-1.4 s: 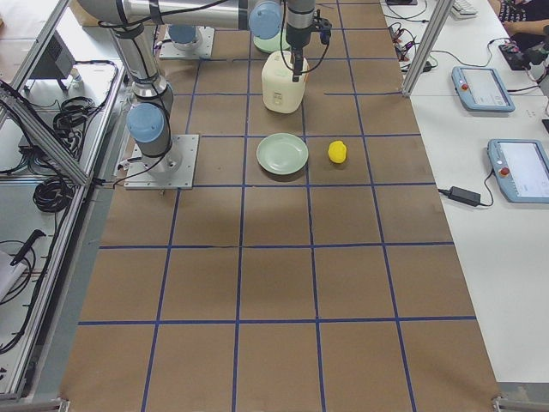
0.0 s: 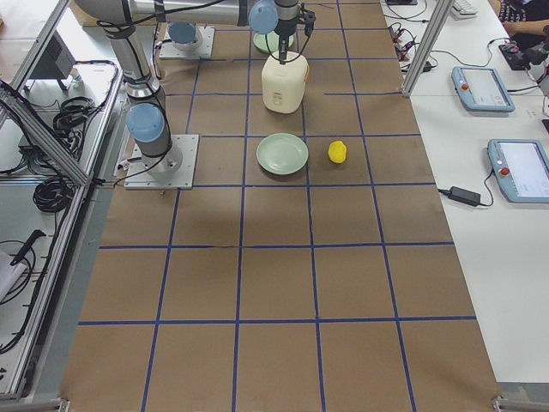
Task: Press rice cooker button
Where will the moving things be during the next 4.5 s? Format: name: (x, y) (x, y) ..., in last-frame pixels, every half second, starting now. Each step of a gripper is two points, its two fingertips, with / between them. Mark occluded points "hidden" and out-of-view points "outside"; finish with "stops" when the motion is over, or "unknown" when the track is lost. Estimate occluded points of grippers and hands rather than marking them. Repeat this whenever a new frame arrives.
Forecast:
cream rice cooker with hinged lid: (284, 82) (284, 82) (284, 82) (284, 82) (284, 82) (284, 79) (285, 74) stops
robot gripper: (280, 64)/(284, 64) (277, 68)/(281, 68) (279, 70)/(282, 70) (280, 71)/(284, 71) (282, 73)/(285, 73) (286, 66)/(289, 66) (290, 57)/(294, 57) (294, 49)/(298, 49) (299, 56)/(302, 56) (303, 62)/(307, 62)

